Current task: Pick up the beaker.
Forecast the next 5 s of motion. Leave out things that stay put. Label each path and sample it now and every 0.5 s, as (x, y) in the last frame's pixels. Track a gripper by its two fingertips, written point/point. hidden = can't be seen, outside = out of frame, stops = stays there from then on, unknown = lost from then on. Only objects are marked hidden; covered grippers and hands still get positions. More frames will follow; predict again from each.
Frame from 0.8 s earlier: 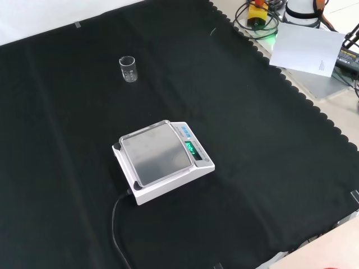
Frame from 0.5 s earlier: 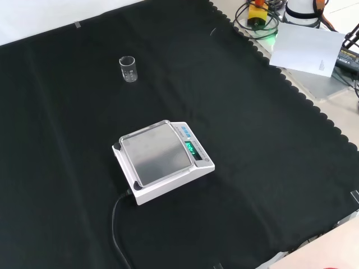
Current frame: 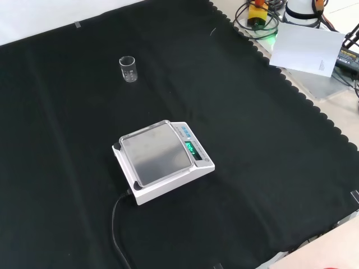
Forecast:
robot gripper: outside (160, 0)/(178, 5) (140, 10)/(160, 16) (121, 20)/(142, 27) (105, 29)/(128, 38) (100, 38)/(131, 46) (95, 47)/(134, 54) (104, 55)/(142, 59) (105, 63)/(145, 66) (106, 68)/(143, 69) (111, 70)/(141, 69)

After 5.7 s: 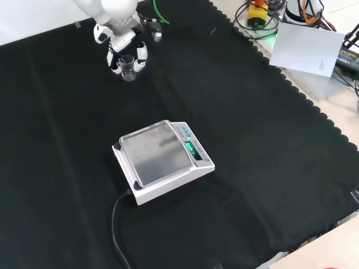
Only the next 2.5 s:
small clear glass beaker: (127, 68) (126, 65) (126, 61) (127, 51) (128, 40) (128, 29)
robot gripper: (118, 72)/(136, 70) (116, 69)/(135, 69) (116, 66)/(136, 66) (117, 57)/(137, 56) (117, 45)/(138, 44) (118, 34)/(140, 33)

